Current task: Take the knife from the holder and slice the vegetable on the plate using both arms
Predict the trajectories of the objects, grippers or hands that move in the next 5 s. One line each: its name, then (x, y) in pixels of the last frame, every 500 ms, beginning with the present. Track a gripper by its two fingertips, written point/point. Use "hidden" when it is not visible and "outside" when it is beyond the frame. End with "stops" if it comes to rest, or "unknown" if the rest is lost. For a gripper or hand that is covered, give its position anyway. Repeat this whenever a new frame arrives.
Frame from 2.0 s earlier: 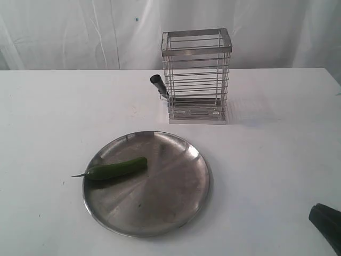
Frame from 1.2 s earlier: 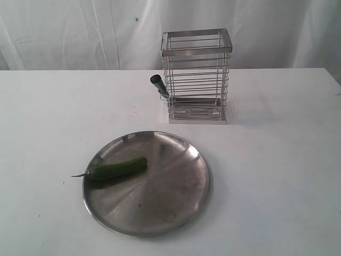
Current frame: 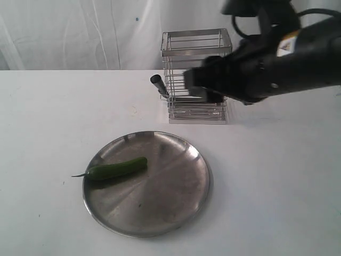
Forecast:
black knife: (164, 92) (164, 92) (161, 90) (159, 89) (157, 87) (156, 86) (156, 85) (156, 85) (156, 84) (159, 71) (175, 58)
wire knife holder: (196, 76) (196, 76) (192, 74) (187, 72) (176, 70) (160, 68) (154, 67) (154, 67) (156, 67) stops
robot's right gripper: (183, 90)/(213, 90) (145, 64)/(168, 82) (144, 74)/(163, 90) (143, 81)/(157, 92) (150, 88)/(159, 92) (160, 85)/(170, 86) (149, 75)/(172, 77) (148, 83)/(167, 85) (152, 83)/(161, 84) (154, 68)/(162, 67) (168, 44)/(177, 41)

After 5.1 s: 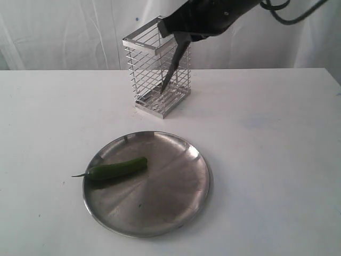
black knife: (178, 55) (193, 85) (212, 114) (221, 112) (219, 92) (134, 46) (105, 67) (93, 90) (89, 88) (86, 81) (90, 76)
robot's left gripper: outside outside outside outside outside (16, 174)/(29, 172) (108, 96)/(130, 99) (100, 100)/(121, 104) (106, 115)/(127, 119) (123, 113)/(143, 118) (127, 116)/(147, 122)
robot's right gripper: (176, 42)/(185, 40) (189, 65)/(200, 61) (233, 110)/(245, 104) (261, 89)/(273, 84) (274, 71)/(285, 69) (142, 23)/(158, 20) (115, 50)/(131, 46) (125, 142)/(137, 133) (120, 137)/(132, 129) (116, 129)/(129, 122) (112, 127)/(125, 120)

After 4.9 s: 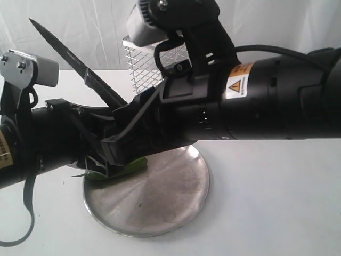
black knife: (86, 75) (117, 83) (138, 110) (152, 145) (166, 178) (165, 180) (163, 182) (162, 184) (162, 186) (161, 185) (159, 183)
robot's left gripper: (127, 116)/(147, 121) (124, 118)/(144, 125) (91, 165)/(116, 189) (96, 141)/(123, 156) (108, 154)/(130, 165) (110, 151)/(134, 163) (112, 153)/(131, 163) (134, 134)/(136, 135) (140, 136)/(141, 137) (130, 119)/(131, 120) (56, 138)/(58, 140)
robot's right gripper: (112, 126)/(125, 119) (114, 126)/(127, 119) (194, 187)/(206, 181) (168, 208)/(178, 203) (172, 200)/(182, 197) (169, 204)/(179, 200) (168, 206)/(178, 202) (169, 209)/(179, 205) (169, 215)/(179, 210) (169, 214)/(179, 210) (167, 211)/(176, 207)

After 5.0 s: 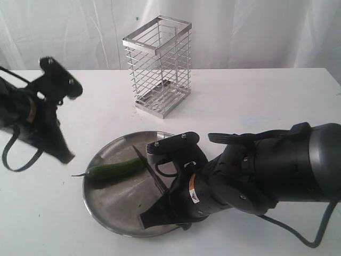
black knife: (159, 183) (158, 182) (158, 182) (159, 178) (161, 178) (161, 175) (155, 185) (158, 181) stops
robot's left gripper: (59, 128)/(60, 129) (113, 164)/(114, 165) (129, 118)/(130, 117) (136, 120)/(137, 119) (136, 121)/(137, 121) (136, 123)/(137, 123) (136, 126)/(137, 126) (136, 127)/(137, 126) (143, 139)/(144, 139) (142, 142)/(143, 142) (144, 159)/(145, 158)
robot's right gripper: (168, 212)/(177, 208) (166, 210)/(175, 206) (166, 210)/(175, 206) (164, 203)/(174, 199) (170, 208)/(180, 204) (167, 203)/(177, 199) (164, 214)/(173, 209) (167, 210)/(176, 205) stops

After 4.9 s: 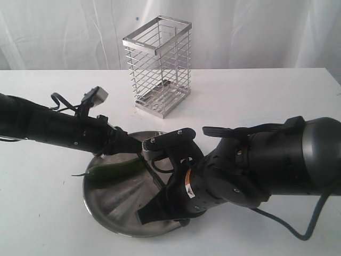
black knife: (158, 181) (160, 181) (161, 185) (162, 187) (163, 188) (169, 188) (170, 174) (163, 180) (161, 192) (161, 191) (160, 188)
green cucumber: (115, 169) (120, 166) (120, 169) (120, 169) (121, 169) (124, 169) stops
robot's left gripper: (142, 151)/(143, 151) (148, 154)/(149, 154) (142, 145)/(143, 144) (143, 146)/(144, 145) (143, 158)/(145, 157) (142, 155)/(144, 155) (138, 139)/(139, 139) stops
robot's right gripper: (166, 209)/(175, 204) (167, 210)/(177, 206) (169, 213)/(179, 209) (170, 219)/(180, 214) (170, 219)/(180, 215) (179, 225)/(189, 220) (176, 201)/(186, 197) (169, 208)/(179, 204) (167, 223)/(178, 219) (165, 223)/(176, 218) (164, 218)/(174, 214)

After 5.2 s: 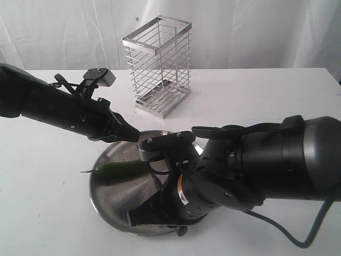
black knife: (159, 186) (154, 189) (155, 190) (155, 192) (155, 193) (154, 193) (154, 194) (153, 192) (152, 188) (151, 184) (150, 181)
robot's left gripper: (138, 137)/(140, 138) (139, 138)/(140, 138) (139, 138)/(141, 138) (139, 142)/(140, 142) (145, 140)/(146, 140) (150, 153)/(152, 153) (150, 143)/(151, 143) (151, 158)/(152, 158) (147, 154)/(148, 155) (140, 159)/(141, 159) (147, 158)/(148, 158)
robot's right gripper: (164, 217)/(174, 213) (158, 215)/(169, 213) (156, 220)/(167, 218) (156, 222)/(167, 220) (155, 222)/(165, 221) (154, 222)/(165, 220) (155, 223)/(166, 221) (155, 223)/(166, 222) (154, 216)/(164, 214) (149, 208)/(160, 206) (149, 209)/(160, 207)

